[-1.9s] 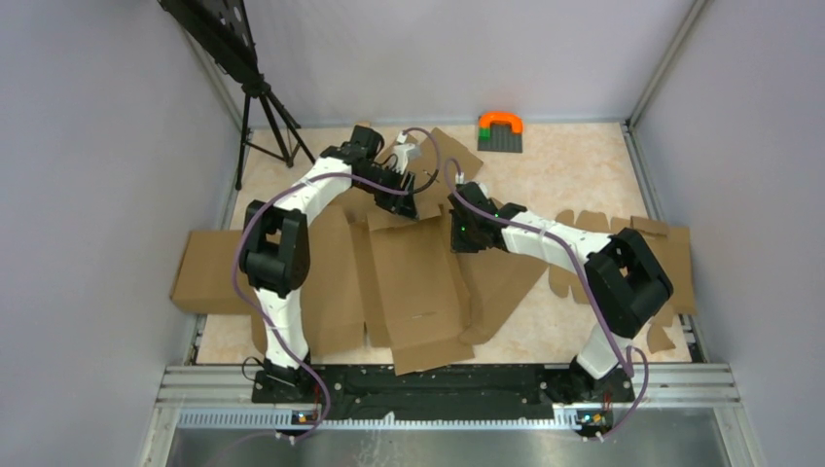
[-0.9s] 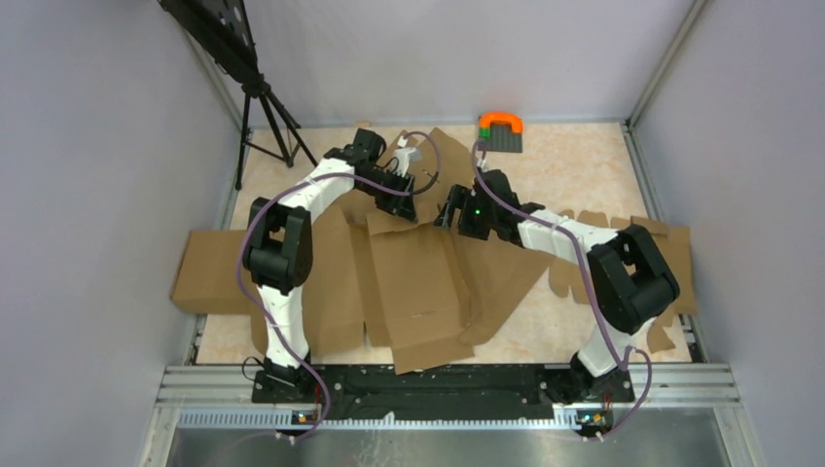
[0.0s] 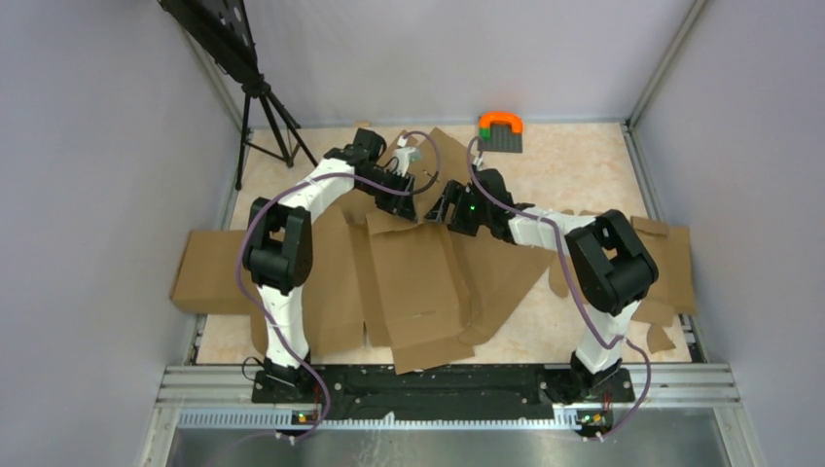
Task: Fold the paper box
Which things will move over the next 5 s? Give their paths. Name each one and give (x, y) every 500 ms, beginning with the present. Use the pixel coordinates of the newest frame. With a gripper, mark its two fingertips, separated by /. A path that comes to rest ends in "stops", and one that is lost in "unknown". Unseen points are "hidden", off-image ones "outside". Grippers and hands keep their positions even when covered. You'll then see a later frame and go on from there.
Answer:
robot's left gripper: (411, 218)/(417, 220) (410, 218)/(417, 221) (401, 206)/(417, 211) (399, 206)/(407, 208) (403, 211)/(407, 212) (393, 202)/(407, 206) (300, 214)/(337, 207) (219, 286)/(250, 259) (239, 293)/(266, 266) (259, 275)/(267, 267) (270, 263)/(274, 260)
robot's right gripper: (427, 217)/(447, 225) (427, 210)/(438, 215) (429, 213)/(438, 216) (424, 207)/(438, 211) (417, 205)/(432, 210) stops

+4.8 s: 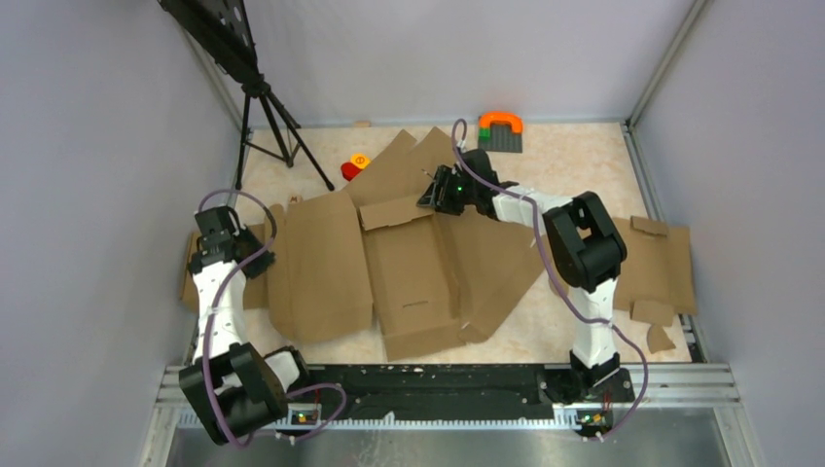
foldable cardboard box blank: (366, 275) (368, 273) (369, 272) (372, 271) (377, 267) (383, 267) (387, 272) (391, 277) (392, 278) stops
flat spare cardboard sheet: (443, 232) (445, 231) (446, 231) (447, 231) (447, 231) (453, 236) (461, 243) (466, 246) stops
robot's left gripper: (269, 264)/(274, 260) (271, 263)/(275, 260) (271, 263)/(275, 260) (276, 259)/(279, 257) (289, 248)/(293, 247) (304, 244)/(307, 244) (308, 242)/(311, 242) (315, 241)/(317, 241) stops
robot's right gripper: (418, 204)/(430, 208) (414, 201)/(432, 209) (415, 197)/(434, 206) (417, 198)/(437, 209) (417, 198)/(438, 209) (425, 212)/(448, 223) (437, 222)/(464, 229) (453, 237)/(481, 245) (454, 232)/(480, 244) (455, 237)/(480, 242) (459, 254)/(487, 247)

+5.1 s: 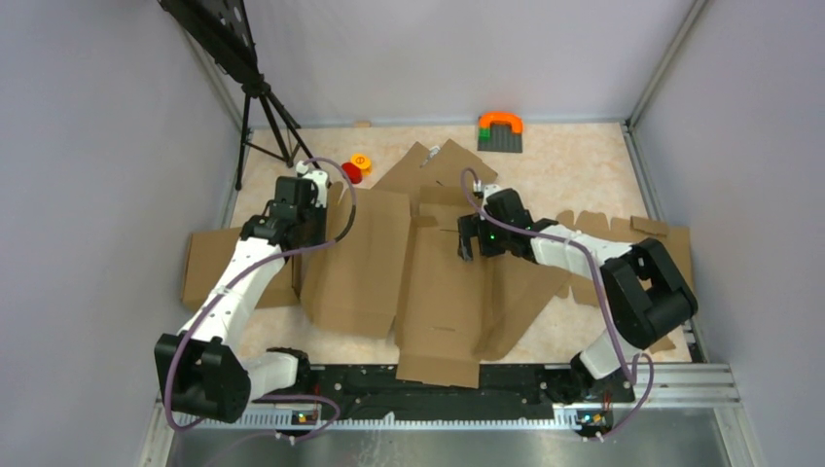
foldable cardboard box blank: (401, 276) (405, 275) (408, 273) (412, 270) (411, 264) (411, 268) (411, 270) (412, 261) (414, 245) (410, 261) (409, 273)
robot's left gripper: (319, 237)/(322, 238) (321, 235)/(323, 235) (322, 235)/(324, 236) (327, 235)/(329, 236) (332, 236)/(334, 236) (333, 235)/(335, 235) (338, 235)/(340, 236) (333, 221)/(333, 221) (338, 211)/(338, 211) (333, 215)/(333, 215) (318, 249)/(334, 242)
robot's right gripper: (461, 251)/(490, 244) (468, 234)/(495, 238) (469, 212)/(484, 230) (482, 207)/(490, 236) (475, 197)/(485, 222) (468, 217)/(482, 227) (475, 238)/(480, 239) (480, 211)/(480, 211) (475, 185)/(475, 185) (481, 227)/(493, 227) (482, 246)/(502, 246)

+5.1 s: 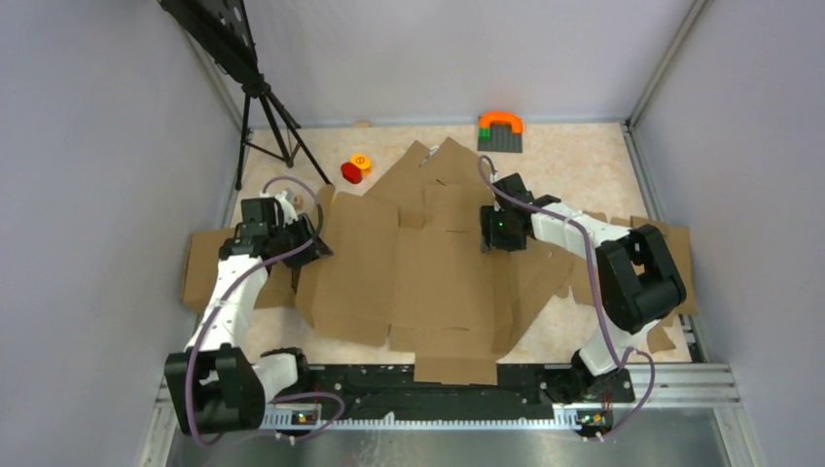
foldable cardboard box blank: (410, 275) (418, 271) (413, 237) (410, 221) (413, 204) (417, 206) (420, 208) (414, 211) (408, 228) stops
flat spare cardboard sheet: (470, 245) (470, 245) (470, 245) (470, 245) (470, 245) (470, 245) (470, 245) (469, 247) (458, 255) stops
robot's left gripper: (321, 257)/(331, 252) (347, 243)/(347, 243) (351, 218)/(351, 218) (349, 208)/(349, 208) (353, 221)/(353, 221) (361, 236)/(361, 236) (361, 239)/(361, 239) (346, 238)/(351, 239) (325, 240)/(343, 246) (312, 237)/(340, 245) (292, 210)/(329, 222)
robot's right gripper: (483, 250)/(502, 249) (498, 251)/(498, 251) (495, 216)/(495, 216) (483, 192)/(483, 192) (494, 173)/(494, 173) (501, 170)/(501, 170) (509, 179)/(509, 179) (507, 181)/(507, 181) (501, 192)/(501, 192) (503, 197)/(503, 197) (506, 200)/(506, 200)

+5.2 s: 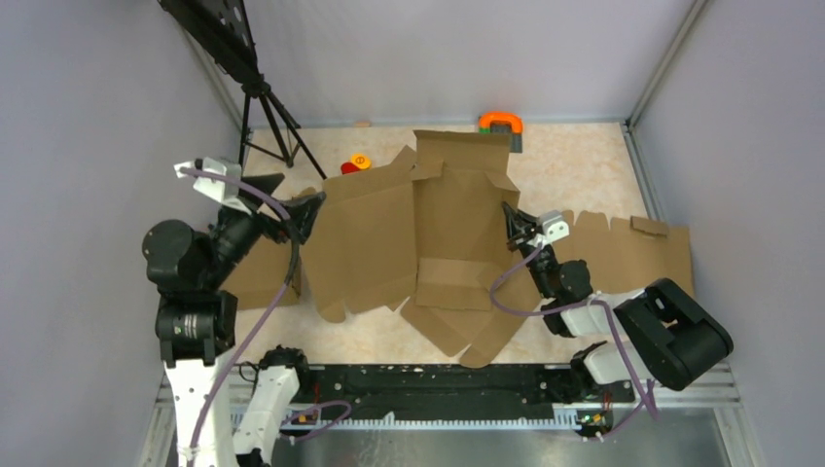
foldable cardboard box blank: (406, 230) (404, 232) (401, 234) (401, 236) (397, 242) (396, 245) (396, 246) (395, 247) (394, 249) (391, 251) (390, 255)
robot's left gripper: (286, 173)/(322, 189) (381, 122)/(401, 137) (374, 72)/(393, 72) (417, 133)/(431, 124) (427, 152)/(440, 148) (428, 171)/(443, 173) (432, 174)/(455, 192) (436, 169)/(455, 199) (444, 177)/(456, 204) (442, 176)/(454, 206) (440, 177)/(448, 195)
robot's right gripper: (505, 200)/(505, 200) (502, 201)/(502, 201) (498, 202)/(498, 202) (496, 203)/(496, 203) (492, 197)/(492, 197) (494, 195)/(494, 195) (494, 196)/(494, 196) (491, 195)/(491, 195) (486, 195)/(486, 195) (474, 193)/(474, 193) (475, 194)/(475, 194)

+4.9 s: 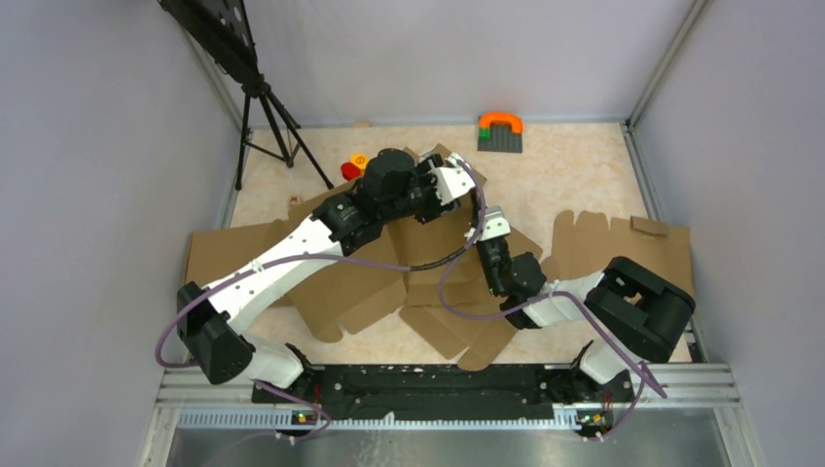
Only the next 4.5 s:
foldable cardboard box blank: (389, 253) (392, 270) (396, 279) (402, 283) (408, 286) stops
flat spare cardboard sheet: (456, 257) (473, 287) (480, 299) stops
robot's left gripper: (440, 177)/(449, 198) (440, 179)/(440, 180) (435, 183)/(435, 183) (390, 163)/(390, 163) (379, 203)/(379, 203) (367, 218)/(378, 221) (362, 230)/(371, 232) (363, 237)/(363, 237) (354, 236)/(363, 238) (361, 243)/(361, 243)
robot's right gripper: (475, 194)/(475, 194) (467, 195)/(476, 192) (462, 200)/(484, 193) (483, 187)/(506, 184) (481, 227)/(501, 225) (478, 242)/(498, 240) stops

